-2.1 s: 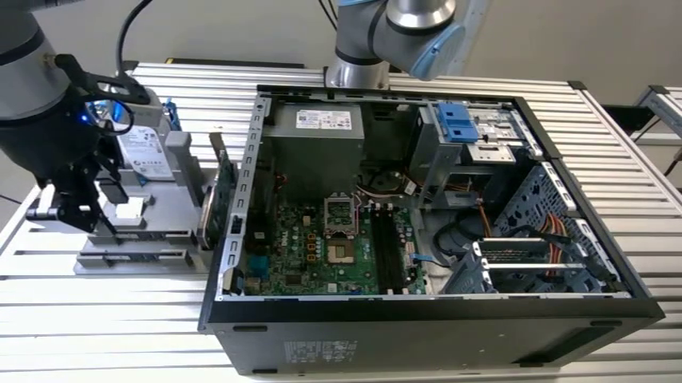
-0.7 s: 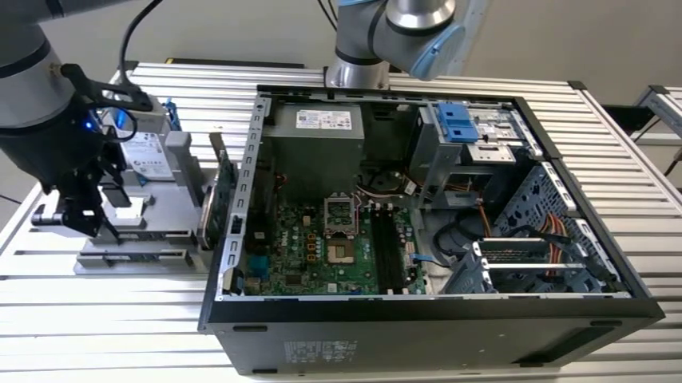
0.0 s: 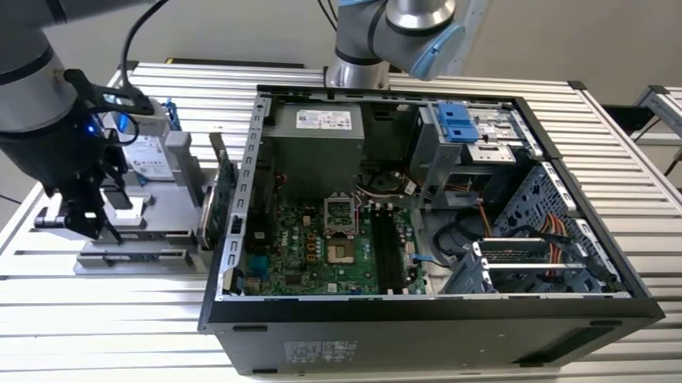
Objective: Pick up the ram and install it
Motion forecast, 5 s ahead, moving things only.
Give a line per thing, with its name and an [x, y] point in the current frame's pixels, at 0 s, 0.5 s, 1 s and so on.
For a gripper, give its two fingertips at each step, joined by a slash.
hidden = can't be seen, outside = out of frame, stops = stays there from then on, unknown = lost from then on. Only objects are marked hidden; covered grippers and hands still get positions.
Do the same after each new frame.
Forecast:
gripper: [118, 224]/[118, 224] [119, 225]/[119, 225] [120, 227]/[120, 227] [121, 228]/[121, 228] [122, 230]/[122, 230] [123, 231]/[123, 231] [124, 233]/[124, 233] [125, 234]/[125, 234] stops

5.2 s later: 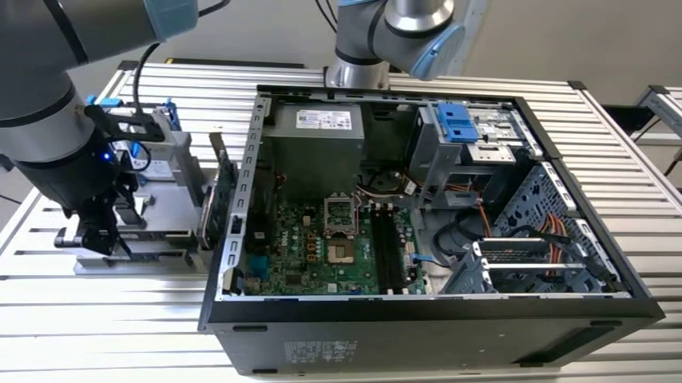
gripper: [128, 239]/[128, 239] [129, 240]/[129, 240] [130, 242]/[130, 242] [131, 243]/[131, 243] [132, 245]/[132, 245] [133, 246]/[133, 246] [134, 248]/[134, 248] [136, 250]/[136, 250] stops

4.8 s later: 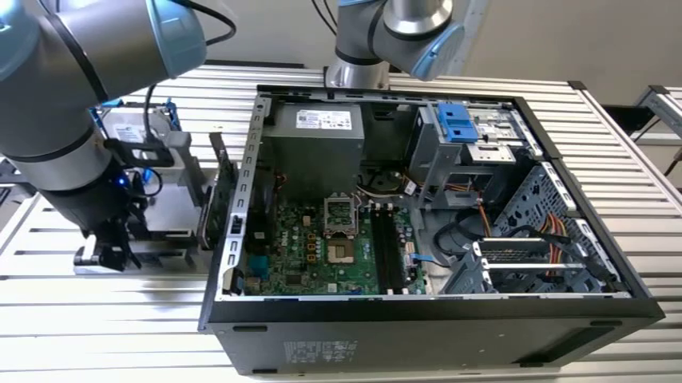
gripper: [138, 253]/[138, 253] [139, 255]/[139, 255] [139, 255]/[139, 255] [139, 255]/[139, 255] [144, 225]/[126, 279] [144, 225]/[126, 279] [139, 255]/[139, 255] stops

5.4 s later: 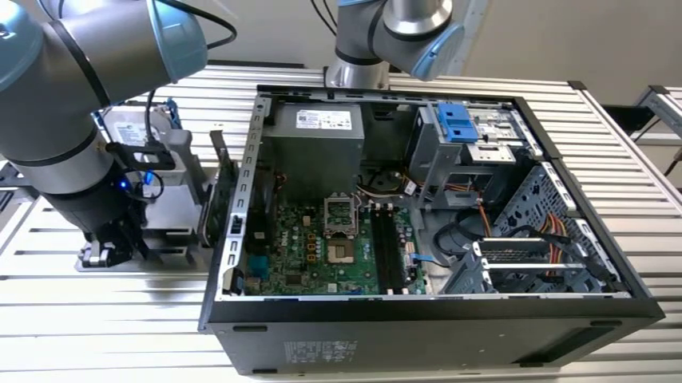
RAM stick: [134, 255] [134, 255] [134, 255] [134, 254] [133, 253] [131, 250] [129, 248] [127, 246] stops

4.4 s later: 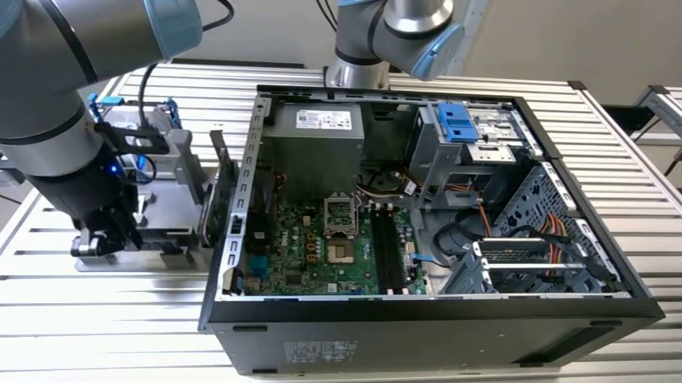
RAM stick: [126, 245] [125, 244] [125, 243] [123, 241] [122, 239] [121, 237] [119, 235] [117, 233] [115, 230] [114, 228] [112, 226]
gripper: [133, 246]/[133, 246] [132, 246]/[132, 246] [132, 245]/[132, 245] [130, 243]/[130, 243] [129, 240]/[129, 240] [128, 239]/[128, 239] [126, 236]/[126, 236] [125, 234]/[125, 234] [123, 231]/[123, 231] [121, 229]/[121, 229] [119, 226]/[119, 226]

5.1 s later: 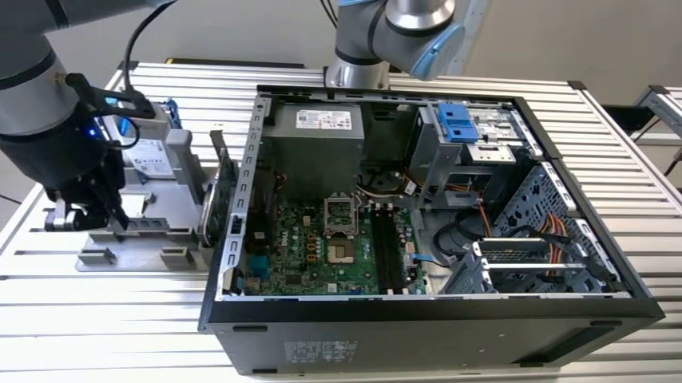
RAM stick: [111, 224] [110, 222] [108, 219] [106, 216] [104, 213] [102, 210] [100, 206] [99, 203] [96, 199] [93, 196] [90, 192]
gripper: [119, 226]/[119, 226] [117, 223]/[117, 223] [115, 220]/[115, 220] [113, 217]/[113, 217] [110, 213]/[110, 213] [108, 210]/[108, 210] [106, 206]/[106, 206] [103, 203]/[103, 203] [101, 200]/[101, 200] [99, 196]/[99, 196] [97, 193]/[97, 193]

